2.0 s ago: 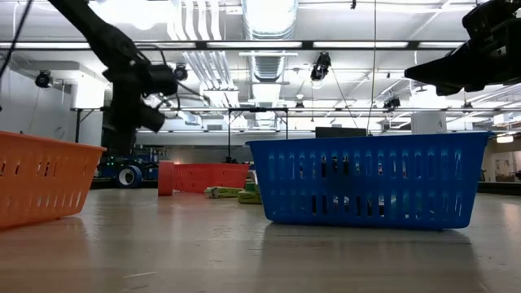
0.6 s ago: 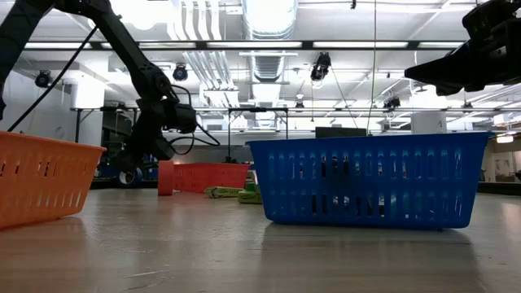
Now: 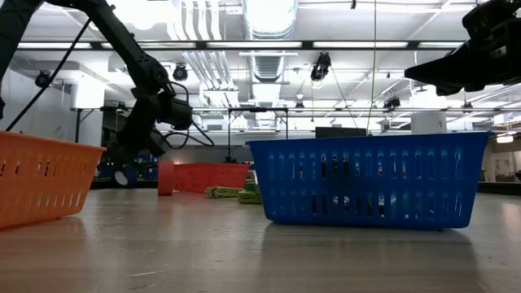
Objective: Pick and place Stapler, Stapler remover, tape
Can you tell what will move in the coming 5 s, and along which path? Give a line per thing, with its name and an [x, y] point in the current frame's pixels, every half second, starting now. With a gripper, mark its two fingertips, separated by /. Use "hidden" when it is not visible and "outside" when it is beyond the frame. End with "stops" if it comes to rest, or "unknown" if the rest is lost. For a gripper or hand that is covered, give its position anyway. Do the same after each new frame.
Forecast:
blue tape roll: [125, 177] [129, 179] [134, 182] [137, 184] [137, 184] [135, 184] [164, 164] [202, 139] [217, 142] hidden hidden
robot's left gripper: [118, 160]/[118, 160] [119, 160]/[118, 161] [146, 160]/[148, 164] [137, 164]/[142, 168] [136, 174]/[141, 178] [137, 178]/[138, 178] [153, 158]/[154, 159] [210, 122]/[211, 121] [222, 141]/[223, 140] [225, 159]/[227, 158] [226, 163]/[229, 162]

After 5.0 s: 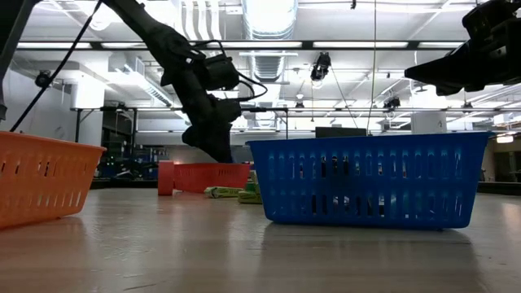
red tape roll: [166, 178] [166, 178] [166, 178] [166, 178] [161, 178] [139, 183] [116, 188] [116, 188] [128, 182] [175, 159] [214, 143]
robot's left gripper: [226, 163]/[229, 162] [226, 162]/[229, 161] [225, 156]/[232, 153] [195, 138]/[202, 134] [181, 152]/[176, 155] [154, 163]/[148, 166] [133, 169]/[127, 172] [117, 187]/[112, 191] [125, 183]/[124, 184] [187, 141]/[187, 142] [217, 148]/[218, 148]

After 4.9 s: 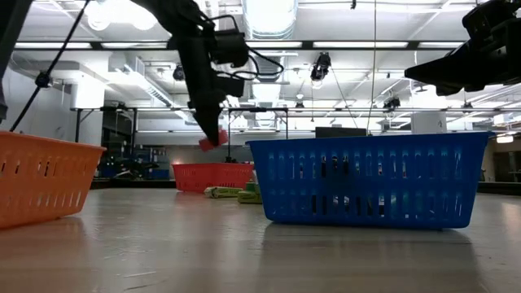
red tape roll: [213, 140] [218, 153] [223, 165] hidden hidden hidden hidden hidden hidden hidden hidden
red tape roll: [270, 177] [270, 177] [270, 177] [270, 177] [270, 177] [270, 177] [270, 177] [270, 177] hidden [236, 113] [201, 143]
robot's left gripper: [215, 142]/[215, 143] [222, 166]/[223, 167] [221, 165]/[222, 165] [219, 159]/[221, 159] [271, 120]/[271, 116] [305, 136]/[304, 133] [287, 175]/[284, 174] [287, 177]/[286, 177] [284, 146]/[283, 147] [234, 115]/[234, 116] [204, 143]/[205, 144]

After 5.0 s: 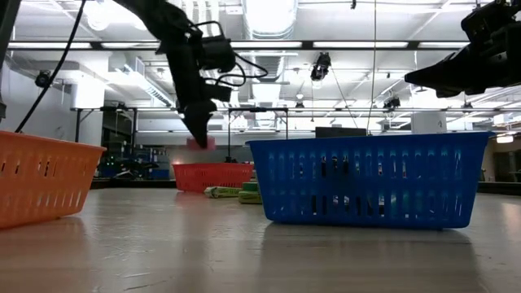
red tape roll: [201, 143] [195, 156] [200, 155] hidden hidden hidden hidden hidden hidden hidden hidden
robot's left gripper: [204, 143]/[205, 144] [197, 155]/[198, 156] [204, 154]/[205, 155] [199, 167]/[200, 168] [198, 168]/[200, 170] [204, 160]/[208, 163] [205, 157]/[209, 159] [206, 146]/[210, 147] [244, 120]/[247, 118] [259, 162]/[262, 163] [260, 174]/[262, 175]

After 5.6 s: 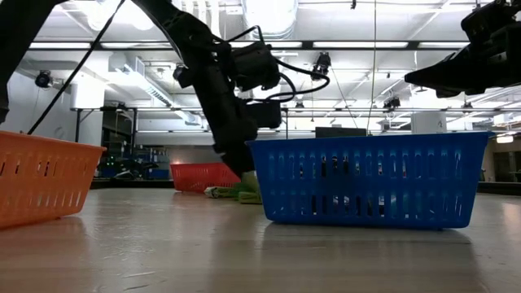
green tape roll: [250, 190] [241, 146] [220, 143] [204, 152] [199, 160] [199, 164] [199, 164] hidden hidden hidden hidden
green printed stapler box: [264, 184] [249, 191] stops
robot's left gripper: [255, 190]/[256, 191] [251, 146]/[252, 147] [207, 125]/[209, 127] [196, 147]/[198, 147] [194, 150]/[197, 151] [222, 132]/[225, 131] [229, 141]/[235, 137] [219, 173]/[231, 173] [219, 193]/[231, 196] [222, 192]/[228, 193] [222, 187]/[226, 186]

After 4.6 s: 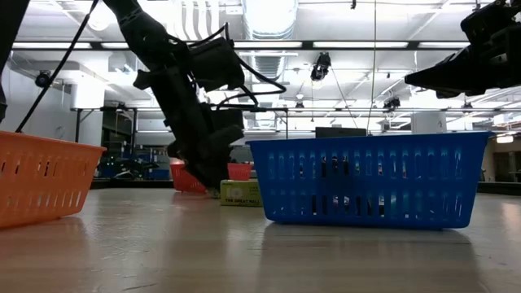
long yellow-green box: [225, 192] [220, 181] [131, 144] [41, 106] [13, 146] [14, 183] [18, 205] stops
green printed stapler box: [247, 193] [247, 193] [247, 193] [247, 193] [247, 193] [247, 193] [247, 193] [247, 193] [247, 193] [222, 167] [190, 134]
robot's left gripper: [223, 192]/[228, 193] [217, 182]/[221, 181] [138, 115]/[135, 103] [32, 98]/[16, 79] outside [11, 159]/outside [113, 114]/[105, 103] [214, 117]/[213, 119] [248, 165]/[246, 169] [244, 185]/[244, 189] [232, 183]/[231, 184]

